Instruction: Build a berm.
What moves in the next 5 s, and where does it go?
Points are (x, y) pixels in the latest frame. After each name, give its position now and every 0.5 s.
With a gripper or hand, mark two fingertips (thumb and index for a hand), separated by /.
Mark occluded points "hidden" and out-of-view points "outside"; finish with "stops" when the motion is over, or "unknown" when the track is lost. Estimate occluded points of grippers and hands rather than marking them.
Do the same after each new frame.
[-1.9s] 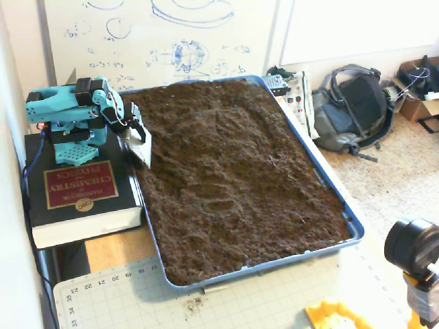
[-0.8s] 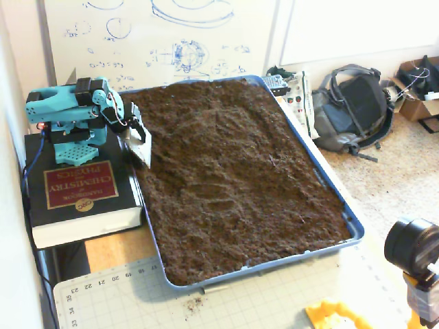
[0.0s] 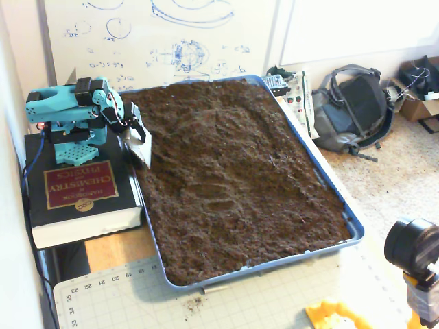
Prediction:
white scraper blade: (140, 144) (140, 144) (141, 139) (146, 117) (146, 109) (139, 117) (146, 119) (163, 119) (184, 116) (197, 106) (190, 107)
robot gripper: (144, 142)/(140, 143) (144, 142)/(140, 143) (145, 136)/(141, 138) (149, 112)/(144, 114) (150, 106)/(145, 106) (144, 115)/(139, 114) (152, 117)/(146, 115) (169, 117)/(163, 115) (189, 113)/(184, 113) (201, 102)/(196, 103) (194, 103)/(189, 104)
human hand: outside outside (420, 60)/(413, 64) (382, 59)/(377, 63) (322, 67)/(314, 75) (369, 67)/(361, 76) (378, 53)/(370, 62) (373, 49)/(365, 59) (364, 53)/(357, 63) (363, 56)/(357, 66) (364, 57)/(358, 67)

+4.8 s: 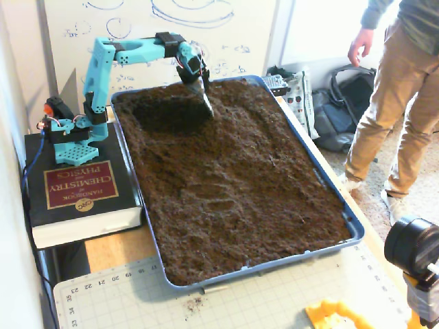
white scraper blade: (202, 98) (171, 120) (146, 140) (149, 147) (155, 151) (173, 151) (189, 149) (199, 135) (209, 119) (200, 142) (192, 166)
robot gripper: (206, 93)/(202, 95) (176, 117)/(171, 117) (152, 138)/(147, 136) (155, 145)/(150, 143) (162, 149)/(156, 147) (180, 148)/(174, 147) (194, 146)/(189, 146) (204, 131)/(198, 132) (213, 114)/(208, 116) (206, 138)/(200, 139) (199, 162)/(193, 162)
human hand: (364, 56)/(357, 66) (365, 57)/(359, 68) (370, 60)/(364, 71) (394, 74)/(388, 85) (416, 86)/(409, 97) outside outside outside outside outside outside

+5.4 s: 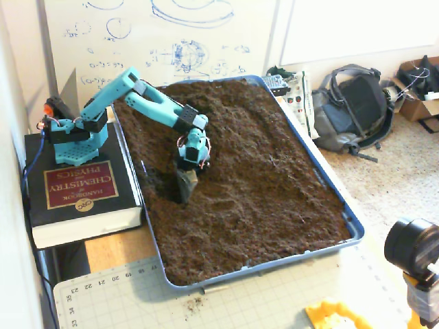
white scraper blade: (186, 185) (208, 179) (225, 155) (205, 142) (189, 148) (191, 156) (196, 159) (207, 145) (220, 129) (241, 104) (252, 92)
robot gripper: (193, 181)/(187, 180) (214, 174)/(208, 175) (231, 151)/(225, 153) (211, 139)/(205, 139) (194, 144)/(189, 144) (197, 151)/(192, 151) (202, 155)/(196, 155) (212, 140)/(206, 141) (224, 124)/(218, 125) (241, 97)/(237, 101) (249, 85)/(246, 89)

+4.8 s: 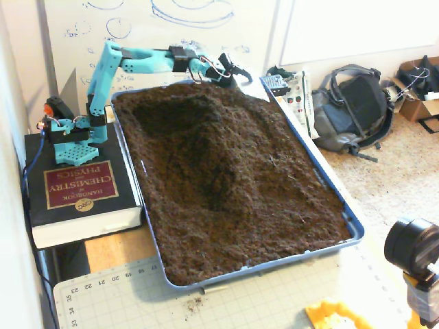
white scraper blade: (253, 89) (249, 96) (245, 103) (241, 111) (230, 114) (220, 112) (215, 110) (243, 98) (255, 117) (250, 135) (240, 136)
robot gripper: (251, 82)/(248, 86) (246, 89)/(244, 94) (242, 97)/(239, 101) (237, 104)/(235, 108) (228, 108)/(225, 111) (222, 108)/(217, 110) (218, 105)/(213, 107) (242, 92)/(239, 95) (254, 111)/(250, 115) (250, 130)/(246, 133) (242, 131)/(238, 134)
human hand: outside outside outside outside outside (437, 114)/(434, 121) (428, 124)/(422, 134) (434, 132)/(430, 141) (437, 132)/(434, 140) (437, 127)/(434, 134) (436, 125)/(433, 132)

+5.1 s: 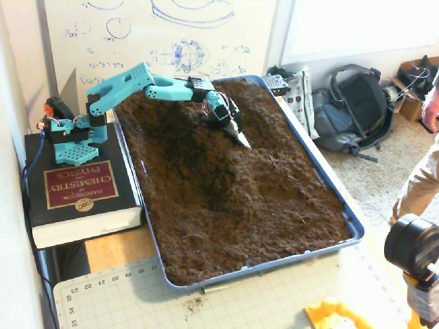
white scraper blade: (238, 136) (228, 132) (238, 121) (261, 133) (266, 148) (257, 158) (244, 159) (238, 154) (252, 158) (271, 172) (257, 186)
robot gripper: (240, 132)/(236, 134) (232, 129)/(227, 130) (240, 114)/(236, 117) (262, 129)/(258, 132) (267, 145)/(263, 148) (260, 155)/(256, 158) (248, 156)/(243, 158) (241, 150)/(236, 152) (255, 154)/(251, 157) (275, 169)/(270, 172) (262, 183)/(257, 186)

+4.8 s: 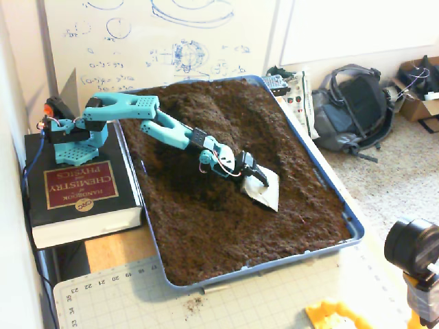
white scraper blade: (263, 187) (250, 184) (236, 179) (223, 173) (205, 153) (186, 130) (167, 108) (161, 111) (165, 117) (174, 117) (180, 111)
robot gripper: (267, 184)/(262, 187) (254, 182)/(249, 183) (241, 177)/(236, 177) (229, 171)/(223, 171) (211, 151)/(205, 151) (192, 127)/(186, 127) (172, 104)/(167, 104) (167, 107)/(161, 107) (170, 114)/(165, 114) (179, 114)/(174, 114) (186, 108)/(180, 108)

